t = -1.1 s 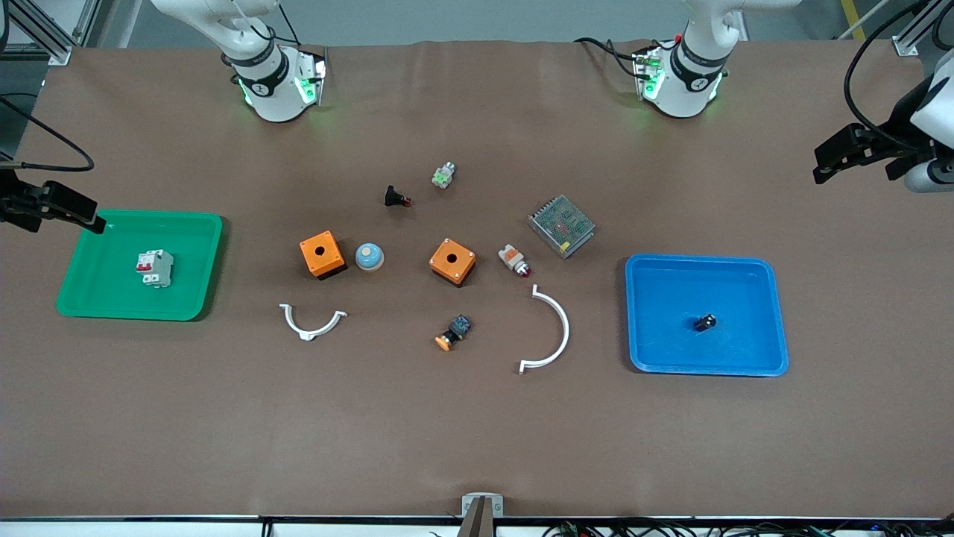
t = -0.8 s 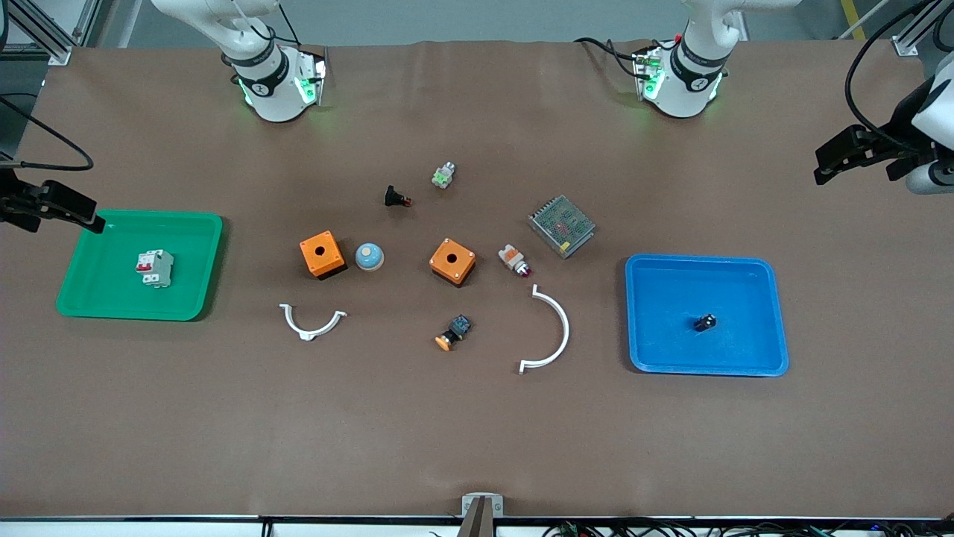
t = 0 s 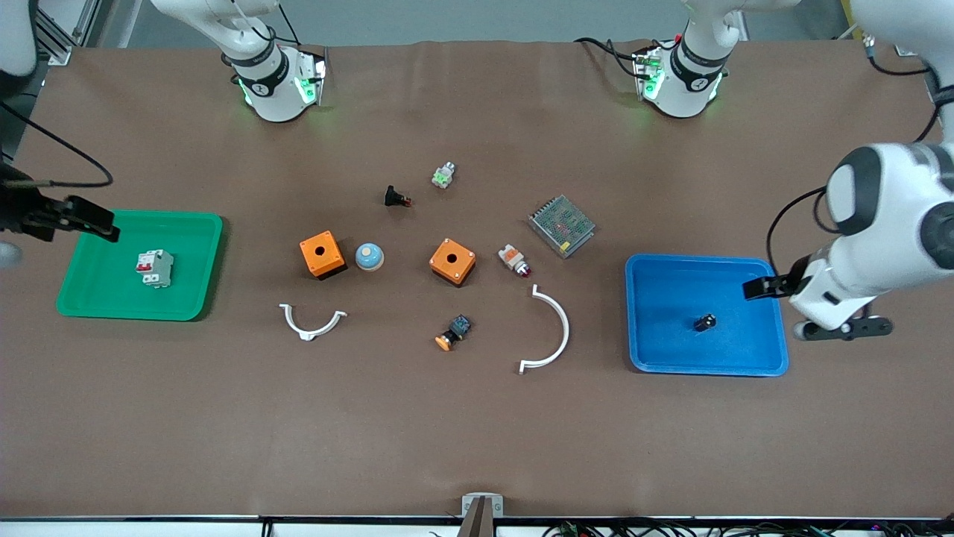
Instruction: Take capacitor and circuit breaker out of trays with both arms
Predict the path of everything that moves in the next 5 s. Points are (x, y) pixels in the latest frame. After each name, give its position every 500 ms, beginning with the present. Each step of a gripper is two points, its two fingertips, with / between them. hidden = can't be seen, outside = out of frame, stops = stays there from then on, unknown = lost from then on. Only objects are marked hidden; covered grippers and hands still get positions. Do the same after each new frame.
white circuit breaker with red switch: (155, 268) (155, 268) (155, 268) (155, 268) (155, 268) (155, 268) (151, 276) (143, 293) (235, 307) (321, 315) (380, 318)
small black capacitor: (704, 322) (704, 322) (704, 322) (704, 322) (671, 317) (591, 313) (535, 320) stops
robot's left gripper: (750, 295)/(799, 290) (706, 312)/(742, 308) (692, 324)/(723, 320) (694, 323)/(711, 321) (682, 320)/(697, 319) (581, 311)/(596, 307) (526, 330)/(539, 325) (520, 337)/(546, 326) (599, 341)/(641, 318) (729, 300)/(788, 285) (833, 231)/(901, 224)
robot's right gripper: (54, 235)/(115, 236) (91, 279)/(145, 280) (90, 277)/(136, 281) (91, 264)/(131, 264) (124, 268)/(161, 264) (131, 271)/(166, 265) (147, 268)/(162, 265) (110, 287)/(129, 282) (224, 311)/(243, 304) (345, 293)/(365, 291) (369, 313)/(387, 312)

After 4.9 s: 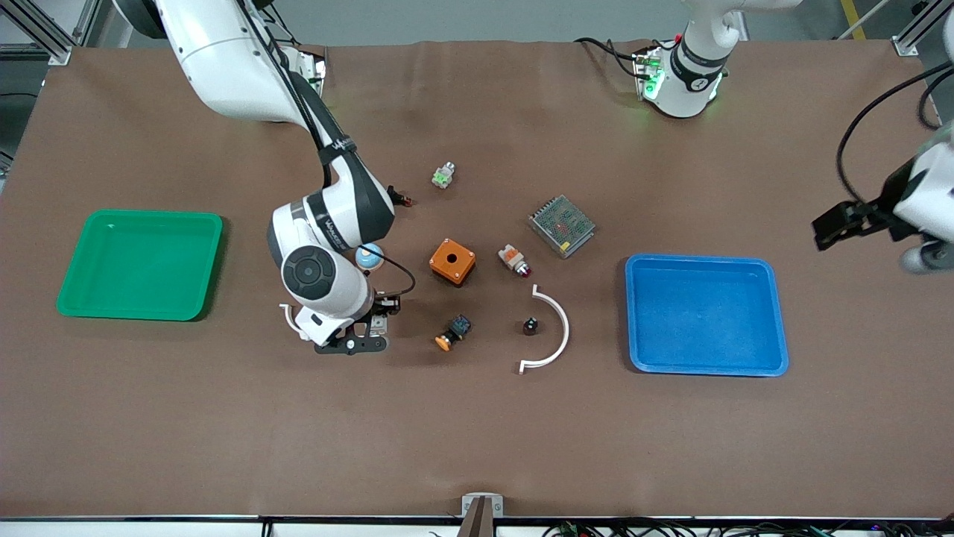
robot's left gripper: (819, 246)/(887, 237) (836, 197)/(902, 190) (824, 187)/(889, 182) (802, 185)/(867, 182) (795, 176)/(860, 173) (786, 173)/(850, 172) (786, 173)/(850, 171) (783, 172)/(848, 171) (776, 171)/(840, 171) (779, 171)/(842, 171) (789, 174)/(855, 174)
robot's right gripper: (367, 313)/(385, 312) (381, 314)/(398, 313) (361, 324)/(403, 324) (264, 315)/(315, 317) (125, 307)/(182, 304) (83, 281)/(143, 275) (43, 233)/(104, 233) (56, 221)/(116, 222) (55, 196)/(115, 196) stops

